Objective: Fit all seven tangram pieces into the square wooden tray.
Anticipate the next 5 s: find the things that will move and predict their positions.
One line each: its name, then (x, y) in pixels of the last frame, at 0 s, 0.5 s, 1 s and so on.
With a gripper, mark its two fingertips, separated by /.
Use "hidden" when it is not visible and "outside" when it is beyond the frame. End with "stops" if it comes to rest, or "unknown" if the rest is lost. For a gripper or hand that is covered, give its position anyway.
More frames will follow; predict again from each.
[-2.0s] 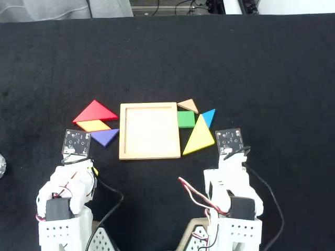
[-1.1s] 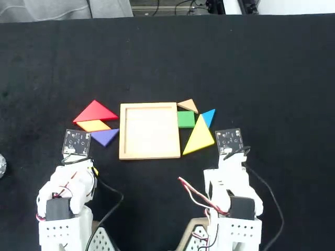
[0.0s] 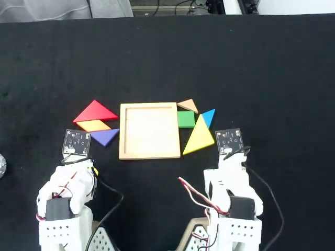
left gripper: (87, 170)/(94, 172) (87, 170)/(94, 172) (87, 170)/(94, 172) (87, 170)/(94, 172) (81, 159)/(89, 160) (70, 150)/(78, 150) stops
right gripper: (222, 170)/(229, 169) (222, 170)/(229, 169) (222, 170)/(229, 169) (222, 170)/(229, 169) (222, 168)/(229, 166) (224, 154)/(231, 153) (229, 147)/(237, 145) (224, 137)/(232, 137) (219, 127)/(227, 129) (209, 128)/(219, 131) (199, 129)/(211, 133)

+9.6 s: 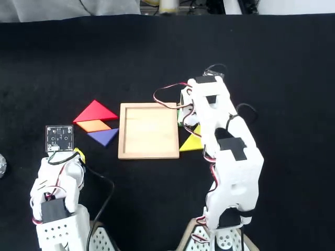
large yellow triangle: (198, 138) (198, 143) (198, 149) (198, 150) (198, 150) (198, 150) (199, 151) (199, 151) (193, 113) (154, 111) (138, 124)
right gripper: (193, 130)/(208, 133) (193, 130)/(208, 128) (194, 129)/(208, 122) (193, 136)/(208, 130) (191, 144)/(208, 141) (191, 149)/(210, 147) (192, 150)/(210, 149) (192, 150)/(209, 149) (186, 114)/(205, 112) (147, 112)/(165, 109) (131, 124)/(149, 122)

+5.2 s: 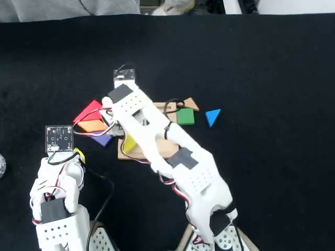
left gripper: (68, 151)/(76, 151) (68, 151)/(76, 151) (68, 151)/(76, 151) (68, 151)/(76, 151) (68, 151)/(76, 151) (68, 151)/(76, 151) (68, 151)/(76, 151) (65, 151)/(73, 153) (72, 138)/(81, 141) (86, 119)/(96, 122) (90, 121)/(102, 123)
right gripper: (125, 131)/(143, 130) (125, 130)/(143, 129) (125, 133)/(144, 129) (132, 139)/(149, 132) (136, 139)/(151, 132) (148, 117)/(164, 110) (182, 97)/(199, 93) (205, 127)/(219, 124) (213, 139)/(227, 137) stops

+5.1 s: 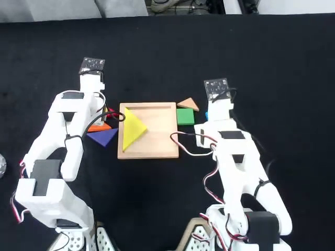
large red triangle: (96, 112) (96, 111) (96, 111) (90, 118) (85, 124) (84, 127) (83, 127) (83, 127) (83, 127) (83, 125) (84, 123)
orange parallelogram: (94, 125) (86, 142) stops
purple triangle: (104, 136) (106, 147) stops
left gripper: (91, 121)/(103, 123) (88, 126)/(99, 130) (88, 99)/(99, 103) (83, 103)/(94, 108) (78, 111)/(89, 118) (81, 127)/(91, 136) (72, 113)/(81, 122) (71, 123)/(79, 136) (74, 122)/(82, 138) (76, 118)/(84, 135) (77, 115)/(87, 134)

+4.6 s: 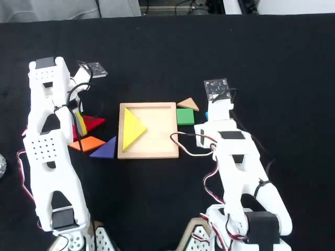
large red triangle: (83, 124) (84, 122) (85, 120) (84, 117) (83, 116) (81, 115) (81, 107) (100, 112) (130, 130) (154, 143) (151, 141)
left gripper: (76, 117)/(84, 135) (77, 115)/(87, 134) (79, 113)/(90, 132) (77, 110)/(91, 128) (77, 109)/(90, 128) (75, 108)/(88, 126) (75, 101)/(87, 119) (95, 105)/(105, 125) (128, 121)/(133, 142) (154, 132)/(155, 155) (150, 129)/(152, 151)
right gripper: (213, 141)/(226, 139) (213, 141)/(226, 139) (213, 141)/(226, 139) (213, 141)/(226, 139) (213, 141)/(226, 139) (213, 141)/(226, 139) (213, 141)/(226, 139) (220, 141)/(233, 141) (232, 141)/(246, 143) (242, 141)/(255, 145) (242, 141)/(255, 145)

